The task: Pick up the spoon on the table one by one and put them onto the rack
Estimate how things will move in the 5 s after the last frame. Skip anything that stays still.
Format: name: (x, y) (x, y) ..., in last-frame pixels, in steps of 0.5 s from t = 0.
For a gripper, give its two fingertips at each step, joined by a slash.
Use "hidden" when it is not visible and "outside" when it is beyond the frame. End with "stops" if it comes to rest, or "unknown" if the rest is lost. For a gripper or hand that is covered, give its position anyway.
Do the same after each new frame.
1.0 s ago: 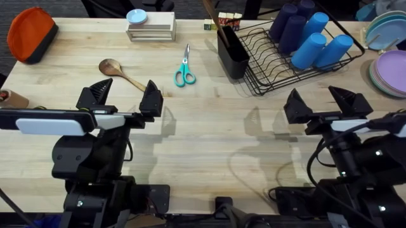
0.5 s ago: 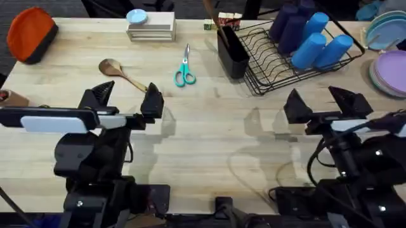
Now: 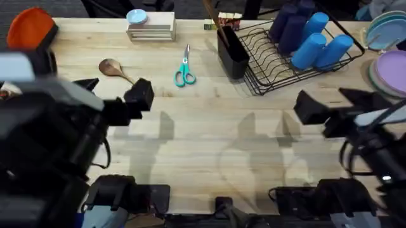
robot's left gripper: (98, 79)/(138, 78) (82, 47)/(128, 46) (84, 43)/(130, 43) (84, 52)/(127, 43) (98, 62)/(131, 46) (92, 57)/(121, 38) (100, 62)/(125, 44) (111, 79)/(134, 64) (115, 76)/(137, 62) (117, 80)/(137, 66) (123, 75)/(129, 71)
robot's right gripper: (305, 89)/(342, 88) (333, 38)/(379, 38) (327, 35)/(371, 35) stops

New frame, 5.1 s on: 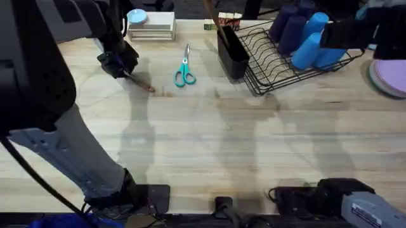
wooden spoon: (124, 73) (124, 72) (106, 47) (134, 12) (185, 5) (222, 5) (240, 7) (249, 13) (258, 21) (257, 26) (256, 30)
robot's left gripper: (125, 74)/(127, 72) (125, 74)/(125, 74) (105, 46)/(106, 46) outside outside outside outside outside (266, 8)/(266, 8) (258, 32)/(258, 32) (251, 39)/(251, 39)

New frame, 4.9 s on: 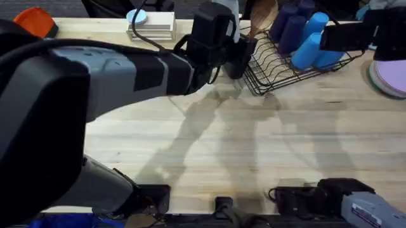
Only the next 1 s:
robot's left gripper: (251, 39)/(251, 39) (244, 39)/(253, 42) (237, 25)/(254, 32)

